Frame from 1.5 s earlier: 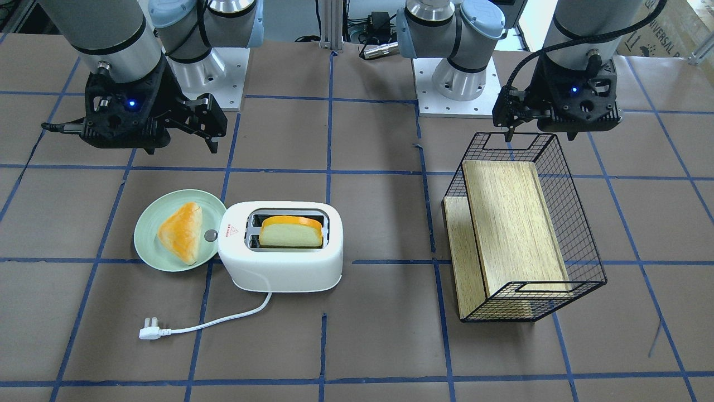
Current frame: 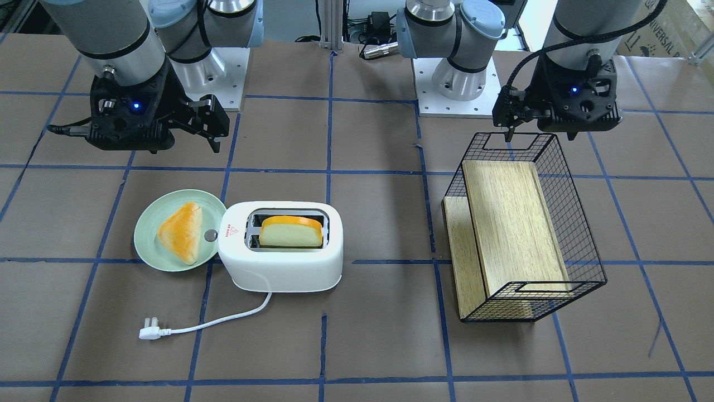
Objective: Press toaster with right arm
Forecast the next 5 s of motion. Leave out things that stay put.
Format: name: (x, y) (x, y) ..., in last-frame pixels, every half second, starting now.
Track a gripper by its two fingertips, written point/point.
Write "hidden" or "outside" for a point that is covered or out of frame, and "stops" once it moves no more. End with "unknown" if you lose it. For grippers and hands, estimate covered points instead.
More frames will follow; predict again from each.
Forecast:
left gripper: (151, 153)/(154, 153) (154, 175)/(159, 176) (158, 197)/(164, 199) (168, 214)/(174, 215) (180, 227)/(187, 227) (194, 232)/(201, 231) (198, 242)/(205, 241) (200, 254)/(206, 252) (200, 257)/(206, 255) (193, 244)/(200, 242) (180, 218)/(187, 216)

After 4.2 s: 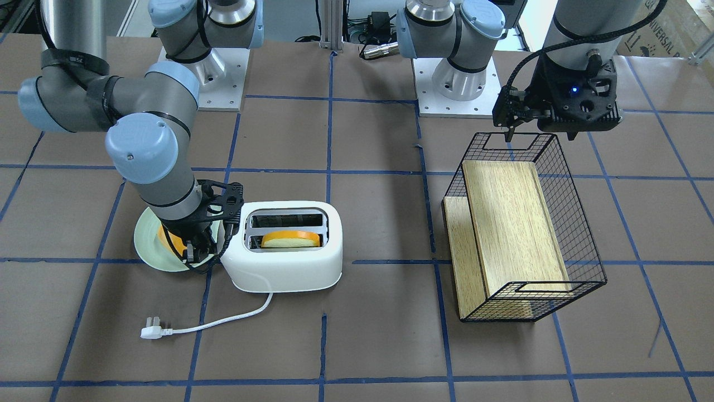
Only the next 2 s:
left gripper: (200, 258)/(206, 257) (187, 232)/(194, 230) (174, 206)/(181, 204) (162, 183)/(168, 183) (153, 165)/(158, 165)

